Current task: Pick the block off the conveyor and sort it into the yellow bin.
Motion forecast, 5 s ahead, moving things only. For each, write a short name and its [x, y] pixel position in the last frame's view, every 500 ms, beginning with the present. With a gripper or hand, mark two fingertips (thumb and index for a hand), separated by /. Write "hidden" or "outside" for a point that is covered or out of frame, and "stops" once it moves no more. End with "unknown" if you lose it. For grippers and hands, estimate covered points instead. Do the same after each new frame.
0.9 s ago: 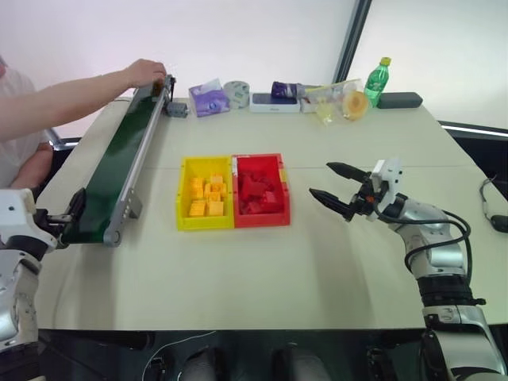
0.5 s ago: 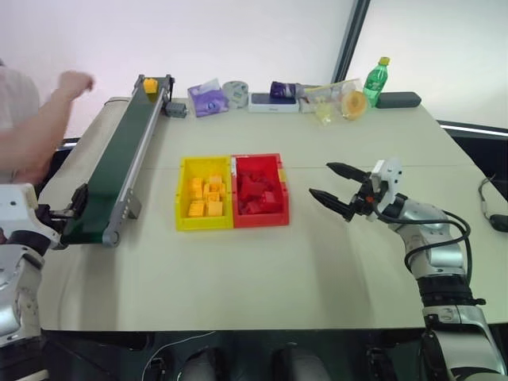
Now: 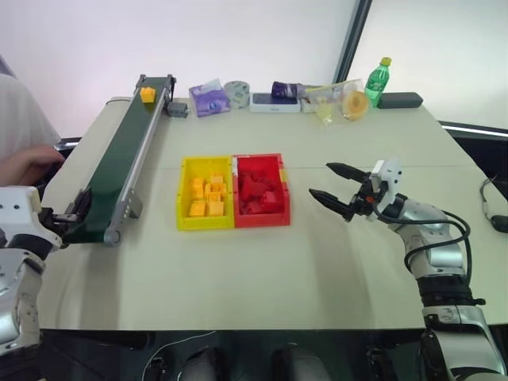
yellow toy block: [148, 94] [143, 105] [138, 116] [130, 129] [125, 143] [117, 160] [107, 179] [105, 193] [125, 173] [168, 168] [199, 178]
left gripper: [43, 187]/[90, 188] [53, 189]/[99, 189] [96, 190]/[134, 199] [57, 191]/[103, 193] [58, 191]/[102, 189] [69, 190]/[111, 189] [75, 190]/[114, 190] [86, 197]/[117, 194] [111, 175]/[139, 172] [155, 168]/[179, 168] [191, 171]/[212, 173]
right gripper: [326, 164]/[309, 190] [312, 166]/[299, 195] [306, 169]/[294, 197] [296, 171]/[285, 203] [293, 170]/[283, 203] [293, 169]/[282, 202] [293, 168]/[282, 201] [294, 167]/[282, 200] [292, 176]/[283, 211] [298, 178]/[287, 212] [303, 177]/[289, 209]
human hand on the right: [58, 161]/[64, 161] [45, 156]/[47, 164] [28, 157]/[33, 164] [29, 155]/[35, 161] [37, 150]/[43, 155] [37, 148]/[44, 153] [35, 148]/[42, 153] [36, 148]/[43, 153] [39, 147]/[47, 152] [41, 147]/[48, 152] [46, 145]/[52, 150]
human hand on the left: outside outside outside outside [18, 209]/[11, 221] [20, 207]/[11, 221] [20, 206]/[11, 221] [21, 205]/[11, 221] [24, 204]/[14, 220] [26, 204]/[16, 219] [31, 201]/[21, 216]

